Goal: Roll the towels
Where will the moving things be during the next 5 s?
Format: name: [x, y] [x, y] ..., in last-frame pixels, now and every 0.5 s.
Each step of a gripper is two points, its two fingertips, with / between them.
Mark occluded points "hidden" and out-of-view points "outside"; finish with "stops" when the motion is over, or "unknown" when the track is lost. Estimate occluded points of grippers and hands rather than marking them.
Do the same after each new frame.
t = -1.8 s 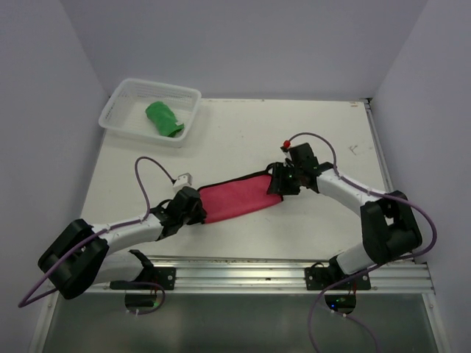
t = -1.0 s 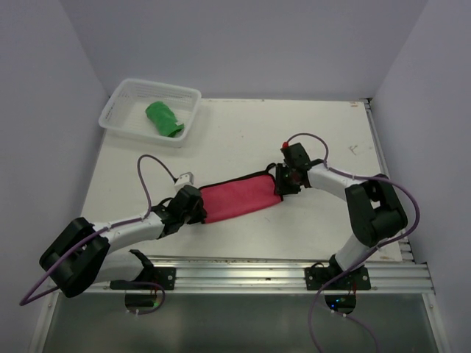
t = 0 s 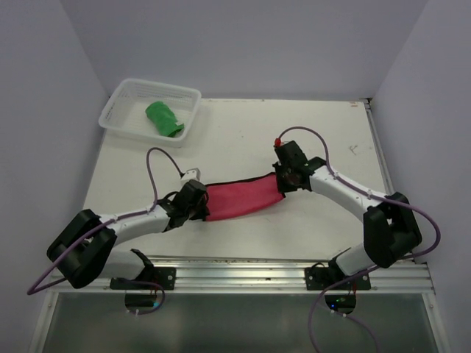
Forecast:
red towel with black trim: [242, 198] [238, 201] [235, 202] [233, 203] [231, 203] [231, 204] [232, 204] [232, 204] [230, 205] [228, 205] [226, 204]
robot's left gripper: [207, 209]/[207, 209] [212, 210]/[212, 210] [214, 210]/[214, 210] [216, 210]/[216, 210] [217, 210]/[217, 210] [212, 210]/[212, 210] [213, 214]/[213, 214] [212, 215]/[212, 215] [210, 216]/[210, 216] [207, 217]/[207, 217] [204, 208]/[206, 208]
robot's right gripper: [281, 189]/[281, 189] [267, 189]/[267, 189] [243, 192]/[243, 192] [227, 198]/[227, 198] [221, 204]/[221, 204] [221, 207]/[221, 207] [220, 208]/[220, 208] [216, 211]/[221, 210] [213, 202]/[219, 201] [237, 205]/[237, 205] [243, 213]/[243, 213]

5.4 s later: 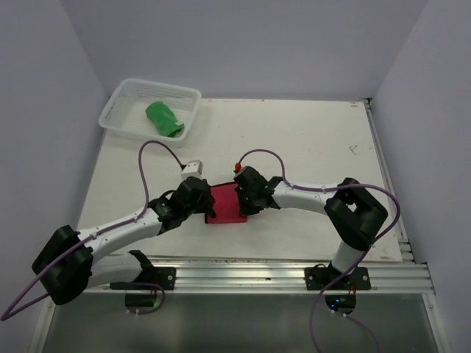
robot's left gripper: [208, 200]/[214, 199] [208, 197]/[214, 197] [209, 197]/[213, 196] [208, 197]/[208, 197] [203, 199]/[203, 199] [200, 197]/[206, 197] [205, 194]/[209, 194] [211, 216]/[213, 217] [210, 221]/[212, 221] [216, 201]/[224, 201] [220, 187]/[230, 187]
robot's right gripper: [241, 214]/[241, 214] [241, 214]/[242, 214] [241, 214]/[241, 214] [241, 214]/[241, 214] [240, 214]/[241, 214] [238, 213]/[244, 212] [236, 194]/[237, 193] [234, 195]/[235, 195] [231, 193]/[235, 192] [246, 196]/[253, 196] [242, 210]/[250, 212]

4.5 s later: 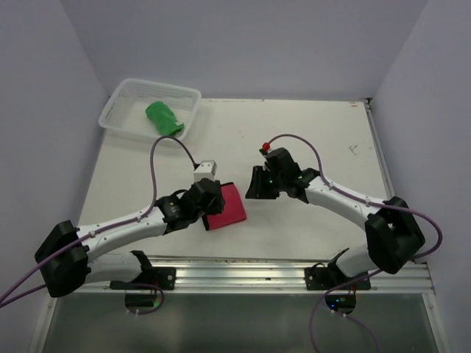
robot's left gripper: [216, 201]/[224, 201] [220, 187]/[230, 187] [224, 187]/[233, 187] [232, 189]/[241, 190] [233, 189]/[242, 190] [235, 187]/[239, 187] [238, 186]/[241, 186] [241, 187]/[243, 187] [236, 190]/[237, 190] [234, 191]/[234, 191] [233, 190]/[233, 190]
robot's right gripper: [246, 197]/[253, 197] [242, 210]/[250, 212] [241, 213]/[246, 214] [244, 218]/[244, 218] [242, 218]/[242, 218] [245, 216]/[245, 216] [252, 213]/[252, 213] [255, 213]/[256, 213] [250, 217]/[250, 217] [246, 221]/[246, 221] [244, 225]/[247, 222]

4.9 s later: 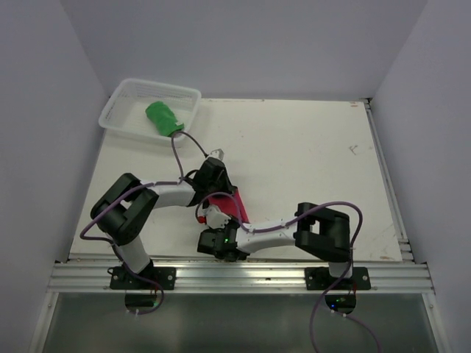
robot's left gripper: [234, 191]/[234, 191] [230, 188]/[230, 188] [229, 189]/[229, 189] [228, 188]/[228, 188] [226, 189]/[227, 188] [226, 190]/[227, 190] [225, 190]/[226, 190] [220, 191]/[224, 190] [219, 184]/[225, 183] [218, 180]/[226, 179] [219, 180]/[228, 178]
robot's right gripper: [245, 225]/[247, 222] [251, 207]/[258, 205] [252, 213]/[258, 214] [246, 211]/[252, 213] [243, 213]/[248, 215] [237, 218]/[242, 219] [239, 219]/[239, 219] [246, 215]/[246, 215] [247, 217]/[247, 217] stops

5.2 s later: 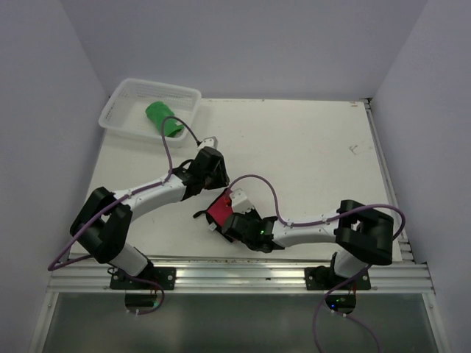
red towel with black trim: [227, 215] [226, 215] [226, 215] [225, 217] [224, 221] [223, 223] [221, 223] [220, 221] [219, 217] stops
robot's left gripper: [219, 181]/[228, 180] [220, 183]/[229, 182] [221, 187]/[230, 186] [226, 187]/[236, 186] [222, 200]/[233, 200] [223, 203]/[226, 203] [224, 202]/[224, 202] [220, 198]/[220, 198] [222, 195]/[222, 195] [223, 195]/[223, 195] [223, 184]/[229, 183]
robot's right gripper: [250, 218]/[250, 218] [249, 219]/[249, 219] [248, 219]/[248, 219] [245, 219]/[245, 219] [245, 219]/[245, 219] [244, 222]/[244, 222] [242, 221]/[249, 217] [243, 214]/[254, 212] [239, 219]/[242, 218] [242, 219]/[243, 219] [243, 221]/[244, 221]

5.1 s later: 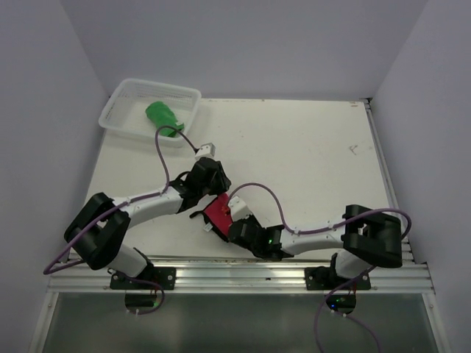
red towel with black trim: [223, 217] [219, 220] [216, 226] [217, 229] [216, 229] [216, 229] [220, 227] [225, 223] [223, 223] [222, 231] [223, 234]
robot's left gripper: [223, 183]/[229, 182] [225, 185]/[232, 184] [219, 203]/[226, 202] [213, 214]/[219, 212] [212, 213]/[217, 212] [212, 213]/[217, 212] [212, 213]/[217, 212] [221, 189]/[226, 187] [226, 196]/[232, 194] [221, 214]/[227, 212] [220, 215]/[225, 214]
robot's right gripper: [243, 223]/[244, 222] [235, 228]/[235, 227] [232, 229]/[232, 228] [232, 231]/[234, 228] [229, 219]/[237, 214] [227, 226]/[235, 224] [229, 228]/[229, 228] [245, 223]/[245, 223] [238, 227]/[238, 227] [234, 230]/[235, 230] [227, 236]/[236, 226]

